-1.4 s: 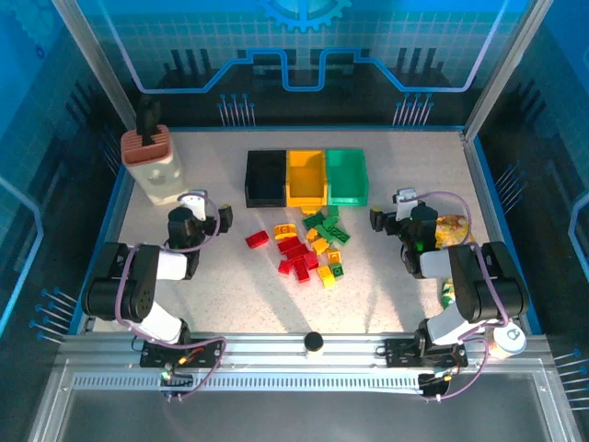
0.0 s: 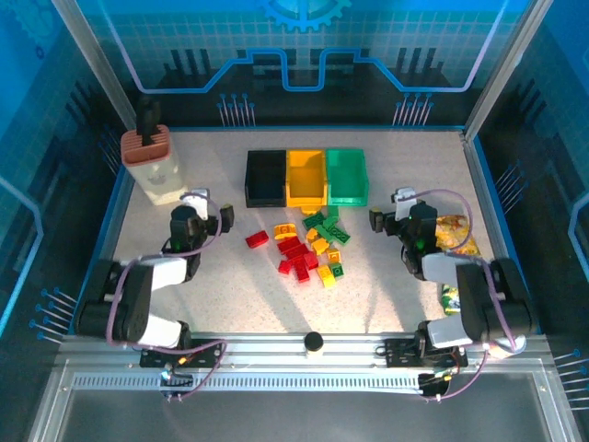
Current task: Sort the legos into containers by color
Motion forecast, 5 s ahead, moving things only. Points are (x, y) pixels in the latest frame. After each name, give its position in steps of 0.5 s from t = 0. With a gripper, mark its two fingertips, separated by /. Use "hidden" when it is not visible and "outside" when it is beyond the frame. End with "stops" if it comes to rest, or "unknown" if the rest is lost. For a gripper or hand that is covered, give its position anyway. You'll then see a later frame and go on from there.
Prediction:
long red brick: (257, 239) hidden hidden hidden hidden (257, 239) hidden hidden hidden hidden (272, 173)
robot's left gripper: (195, 205)/(226, 206) (212, 211)/(240, 202) (229, 250)/(254, 244) (240, 243)/(263, 237) (250, 242)/(271, 238) (251, 240)/(269, 237) (248, 237)/(266, 234) (252, 207)/(269, 204) (254, 173)/(271, 169) (247, 167)/(277, 161) (217, 230)/(246, 227)
robot's right gripper: (376, 208)/(407, 202) (372, 194)/(401, 201) (343, 231)/(369, 234) (345, 235)/(373, 235) (337, 230)/(364, 230) (338, 227)/(364, 228) (340, 231)/(366, 233) (340, 232)/(366, 233) (343, 235)/(368, 235) (335, 243)/(360, 239) (290, 262)/(312, 249)

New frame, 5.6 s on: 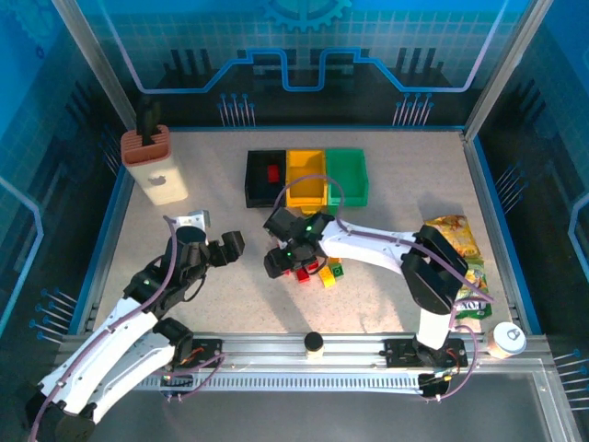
small red brick: (284, 267) hidden hidden hidden hidden hidden hidden hidden (260, 190) (260, 190) hidden
robot's left gripper: (209, 241)/(237, 235) (204, 241)/(233, 235) (201, 241)/(230, 234) (200, 241)/(229, 234) (200, 242)/(229, 235) (198, 241)/(227, 234) (196, 242)/(225, 235) (198, 248)/(227, 240) (209, 249)/(238, 243) (243, 244)/(273, 242) (269, 224)/(297, 223)
robot's right gripper: (274, 270)/(294, 263) (277, 276)/(297, 270) (271, 278)/(292, 271) (278, 276)/(298, 270) (279, 273)/(293, 268) (283, 270)/(293, 266) (266, 224)/(276, 220) (262, 179)/(273, 176) (259, 173)/(284, 164) (293, 194)/(321, 185) (330, 218)/(358, 214)

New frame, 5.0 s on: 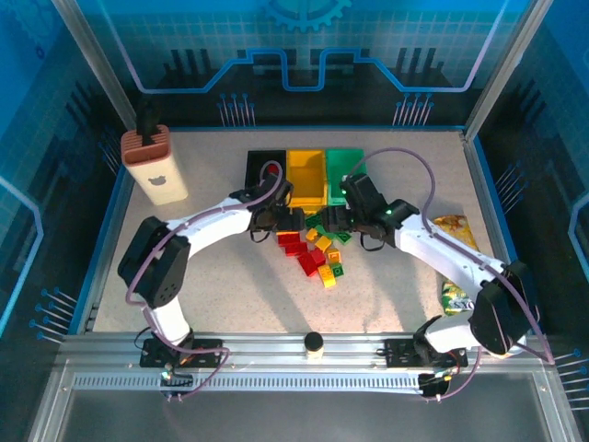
rounded yellow brick: (287, 227) (287, 227) (289, 220) (295, 202) (301, 183) (305, 175) (306, 174) hidden hidden hidden hidden
green bin: (347, 177) (347, 177) (347, 177) (347, 177) (347, 177) (347, 176) (346, 175) (346, 172) (345, 168) stops
robot's left gripper: (269, 224)/(297, 223) (274, 225)/(298, 225) (277, 226)/(291, 226) (284, 200)/(299, 200) (285, 160)/(315, 159) (264, 187)/(295, 186) (242, 219)/(269, 217) (234, 221)/(261, 218) (231, 225)/(258, 222) (228, 228)/(255, 225) (227, 229)/(254, 226)
robot's right gripper: (330, 218)/(358, 214) (339, 222)/(367, 220) (342, 224)/(370, 223) (344, 228)/(371, 227) (345, 229)/(373, 229) (340, 219)/(354, 219) (321, 199)/(324, 198) (320, 188)/(322, 188) (306, 203)/(326, 198) (298, 212)/(318, 204) (304, 214)/(316, 209)

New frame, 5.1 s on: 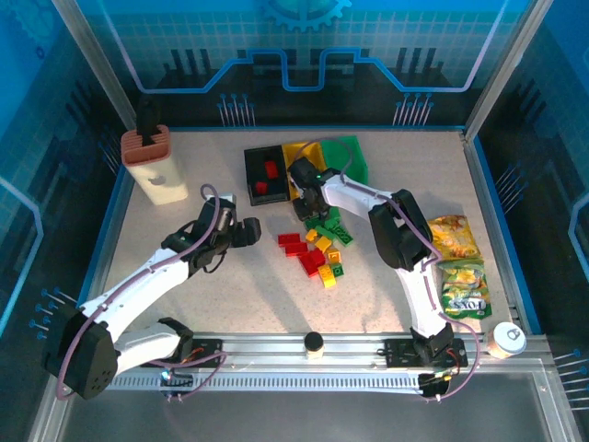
robot's left gripper: (227, 229)/(254, 226) (226, 231)/(253, 228) (225, 235)/(251, 231) (230, 240)/(256, 238) (250, 245)/(275, 246) (296, 260)/(314, 267) (316, 282)/(333, 288) (317, 280)/(337, 287) (314, 278)/(329, 284) stops
robot's right gripper: (304, 214)/(315, 209) (303, 216)/(309, 213) (304, 167)/(310, 165) (298, 181)/(321, 173) (317, 200)/(339, 194) (338, 228)/(357, 224) (344, 221)/(363, 219) (351, 221)/(371, 220) (354, 226)/(373, 225) stops

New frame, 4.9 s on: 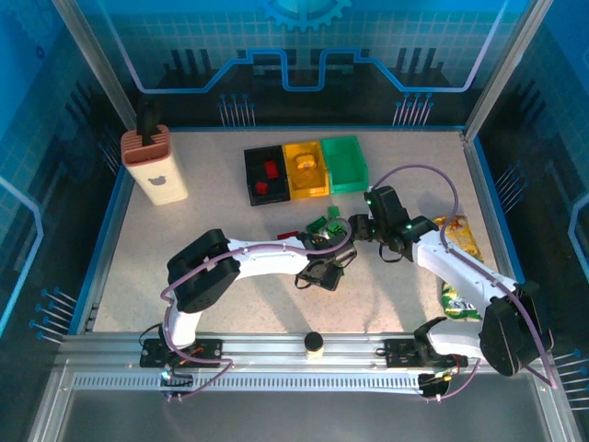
robot's left gripper: (313, 274)/(329, 281) (313, 274)/(326, 279) (314, 271)/(325, 275) (315, 260)/(326, 264) (298, 213)/(309, 215) (296, 164)/(308, 165) (282, 172)/(303, 175) (256, 212)/(276, 213) (250, 222)/(270, 223) stops
robot's right gripper: (355, 225)/(374, 224) (355, 226)/(374, 225) (355, 226)/(374, 226) (356, 226)/(375, 226) (358, 225)/(377, 226) (357, 229)/(377, 230) (343, 238)/(364, 235) (322, 241)/(335, 237) (315, 242)/(332, 242) (316, 246)/(331, 250) (317, 239)/(332, 246)

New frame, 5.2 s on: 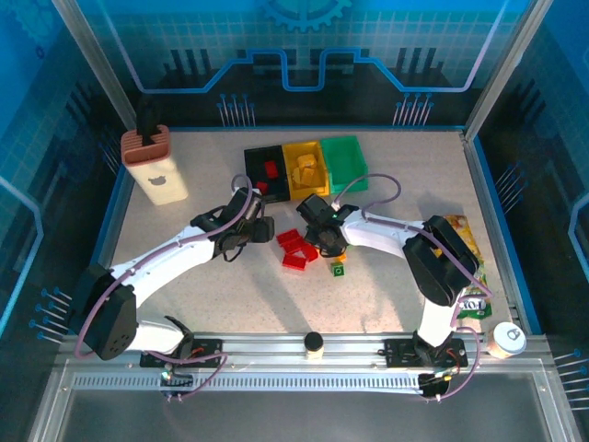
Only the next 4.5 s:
robot's left gripper: (248, 226)/(267, 227) (249, 226)/(267, 226) (249, 225)/(267, 226) (248, 226)/(267, 227) (243, 226)/(262, 226) (237, 239)/(255, 238) (235, 240)/(253, 240) (238, 244)/(256, 244) (236, 247)/(254, 247) (236, 249)/(254, 248)
robot's right gripper: (315, 239)/(329, 246) (315, 244)/(332, 253) (317, 246)/(331, 253) (318, 247)/(330, 253) (318, 216)/(328, 219) (308, 160)/(317, 161) (301, 177)/(324, 176) (304, 222)/(320, 218) (304, 238)/(318, 233) (306, 239)/(320, 232)

